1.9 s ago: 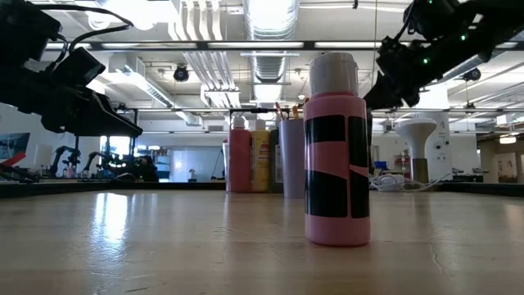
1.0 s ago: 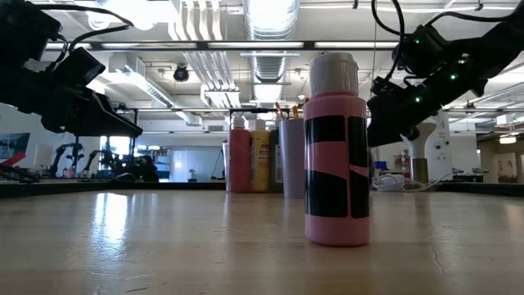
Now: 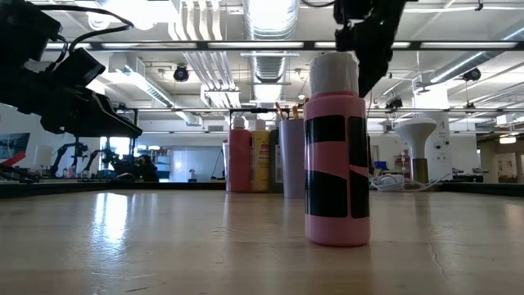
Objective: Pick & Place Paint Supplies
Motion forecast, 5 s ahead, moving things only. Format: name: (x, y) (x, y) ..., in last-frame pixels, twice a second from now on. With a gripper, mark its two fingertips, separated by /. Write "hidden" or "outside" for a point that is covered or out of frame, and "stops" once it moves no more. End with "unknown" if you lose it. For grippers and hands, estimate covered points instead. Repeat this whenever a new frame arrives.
robot's right gripper: (360, 90)/(361, 96) (349, 118)/(349, 124) (345, 135)/(345, 140) (342, 144)/(343, 147) (345, 140)/(346, 143) (349, 151)/(350, 154) (348, 154)/(349, 155) (340, 110)/(342, 112) (322, 80)/(324, 83) (306, 101)/(309, 104) (300, 123)/(304, 125)

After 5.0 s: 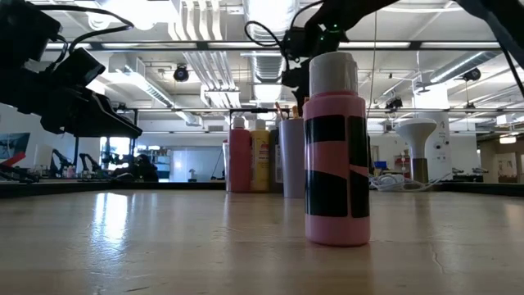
robot's left gripper: (142, 128)/(138, 129) (139, 133)/(136, 136) (139, 134)/(136, 137) stops
robot's right gripper: (300, 123)/(304, 125) (297, 134)/(303, 135) (295, 140)/(300, 141) (295, 148)/(301, 149) (296, 155)/(303, 156) (294, 150)/(302, 151) (308, 106)/(313, 108) (328, 37)/(327, 44) outside outside/(355, 21) (388, 23)/(346, 57)

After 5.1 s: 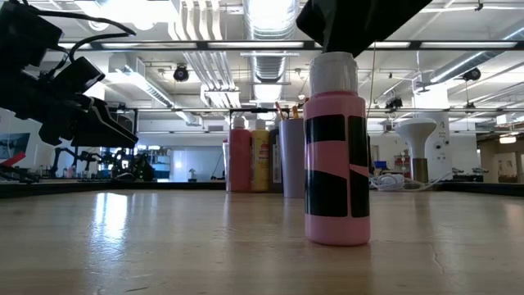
pink paint bottle with black tape: (337, 151) (337, 151) (337, 151) (337, 151) (341, 149) (337, 150) (347, 142) (373, 112) (359, 88) (332, 109) (313, 131)
robot's right gripper: (383, 29)/(341, 62) (373, 43)/(331, 75) (366, 50)/(326, 82) (365, 50)/(325, 85) (357, 68)/(318, 101) (350, 80)/(319, 106) (341, 77)/(322, 95) (369, 79)/(359, 85) (354, 66)/(354, 69) (332, 89)/(335, 91) (312, 113)/(316, 114)

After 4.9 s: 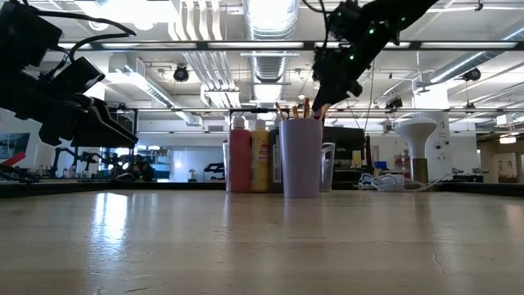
pink paint bottle with black tape: (314, 127) (308, 147) (306, 159) (306, 162) (309, 163) stops
robot's right gripper: (313, 107)/(317, 108) (310, 129)/(314, 130) (310, 148)/(315, 148) (308, 154)/(313, 154) (308, 157)/(315, 158) (311, 143)/(317, 144) (328, 78)/(330, 81) (435, 15)/(429, 26) outside outside outside

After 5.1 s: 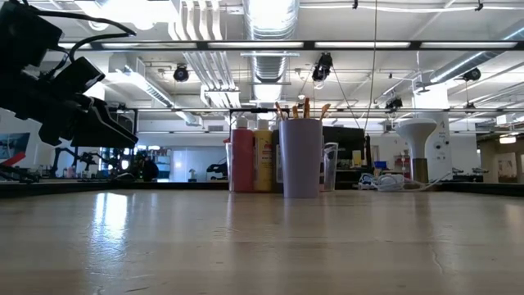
red paint bottle with black tape: hidden hidden hidden hidden (458, 105) (403, 88) (354, 91) (333, 115) (325, 129) (323, 147) (322, 155)
robot's right gripper: outside outside outside outside outside (399, 63)/(399, 66) (348, 66)/(349, 69) (332, 99)/(334, 101) (324, 114)/(326, 116) (322, 131)/(324, 132) (321, 140)/(323, 141)

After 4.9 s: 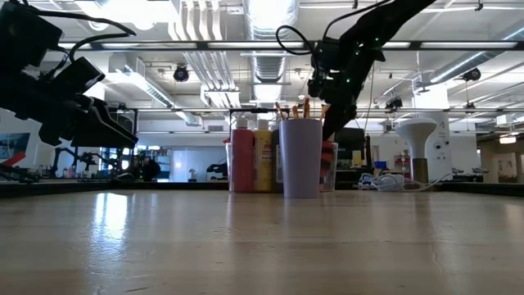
robot's right gripper: (322, 139)/(323, 140) (317, 144)/(319, 145) (320, 153)/(322, 154) (319, 155)/(321, 156) (318, 158)/(321, 158) (316, 155)/(320, 155) (324, 139)/(327, 141) (363, 87)/(363, 91) outside outside outside

